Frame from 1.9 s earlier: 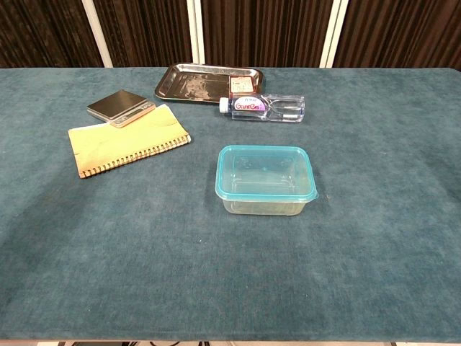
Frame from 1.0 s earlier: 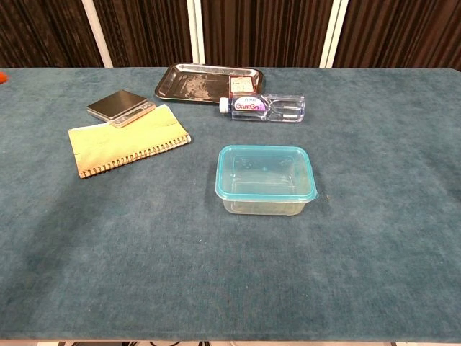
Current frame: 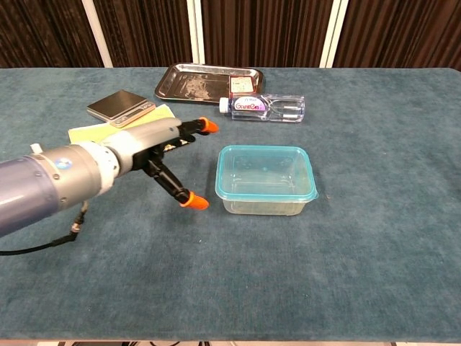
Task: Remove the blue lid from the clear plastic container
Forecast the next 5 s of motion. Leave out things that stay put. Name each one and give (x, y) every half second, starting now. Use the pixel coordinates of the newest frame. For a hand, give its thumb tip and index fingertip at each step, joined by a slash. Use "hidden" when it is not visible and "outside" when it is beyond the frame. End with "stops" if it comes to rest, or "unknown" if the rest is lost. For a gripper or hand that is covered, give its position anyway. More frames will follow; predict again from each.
clear plastic container: (265, 182) (265, 182) (267, 181) (271, 182) (273, 184) (297, 193) (309, 202) (314, 204) (317, 201) (321, 199) (321, 201)
translucent blue lid: (265, 172) (265, 172) (267, 172) (272, 172) (274, 175) (298, 185) (310, 195) (315, 197) (319, 194) (322, 192) (323, 194)
left robot hand: (207, 205)/(218, 130) (243, 212)/(248, 137) (259, 208)/(262, 136) (261, 209)/(270, 142) (256, 210)/(279, 144) (276, 219)/(305, 152) (287, 229)/(317, 161) (293, 232)/(321, 163) (298, 229)/(323, 160) (301, 226)/(326, 158) (303, 228)/(327, 160)
right robot hand: outside outside outside outside outside outside outside (460, 232)/(422, 130) (432, 233)/(400, 133) (394, 236)/(368, 140) (384, 245)/(361, 149)

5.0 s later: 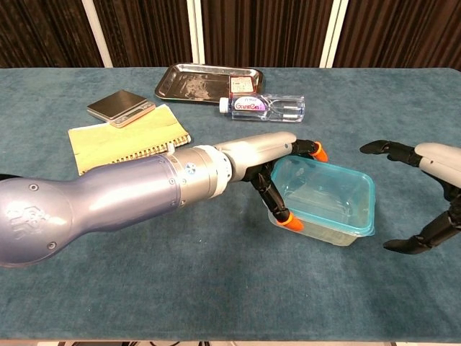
clear plastic container: (321, 201) (324, 205) (326, 205) (327, 207) (327, 209) (325, 208) (323, 207) (322, 209) (321, 211) (330, 216) (332, 213)
translucent blue lid: (323, 194) (326, 197) (328, 197) (329, 199) (329, 200) (327, 199) (325, 197) (324, 194) (323, 192) (336, 188) (342, 182)
left robot hand: (303, 228)/(327, 160) (305, 231)/(328, 162) (308, 232)/(331, 163) (308, 234)/(332, 165) (306, 237)/(333, 167) (304, 238)/(331, 168) (302, 238)/(329, 168) (302, 240)/(329, 171) (304, 240)/(331, 173) (313, 241)/(338, 176) (315, 236)/(339, 171)
right robot hand: (384, 245)/(361, 149) (376, 239)/(358, 143) (374, 244)/(356, 149) (372, 243)/(356, 146) (370, 242)/(357, 146) (365, 237)/(357, 141) (363, 229)/(360, 134) (362, 219)/(364, 126) (361, 203)/(363, 102) (368, 200)/(366, 99) (372, 198)/(368, 108)

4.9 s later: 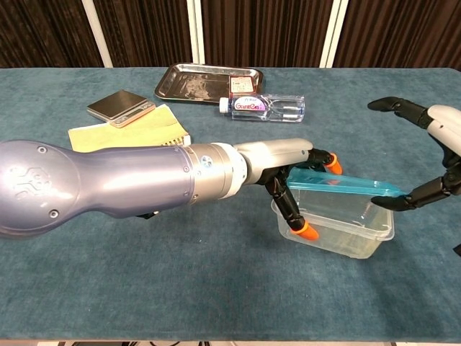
clear plastic container: (334, 213) (323, 210) (318, 210) (318, 212) (319, 213) (317, 215) stops
translucent blue lid: (344, 183) (333, 177) (331, 168) (333, 157) (336, 149) (348, 133) (371, 100) (416, 93) (460, 111) (460, 171) (458, 207)
left robot hand: (318, 237)/(341, 173) (305, 233)/(334, 164) (296, 233)/(328, 157) (286, 231)/(320, 154) (282, 223)/(316, 144) (272, 205)/(307, 126) (260, 170)/(294, 88) (209, 138)/(240, 51) (126, 126)/(157, 32) (32, 152)/(62, 43) outside
right robot hand: (372, 200)/(369, 106) (371, 193)/(365, 115) (376, 170)/(372, 151) (381, 156)/(376, 143) (386, 148)/(382, 134) (389, 123)/(383, 117) (408, 82)/(403, 75) outside outside outside outside

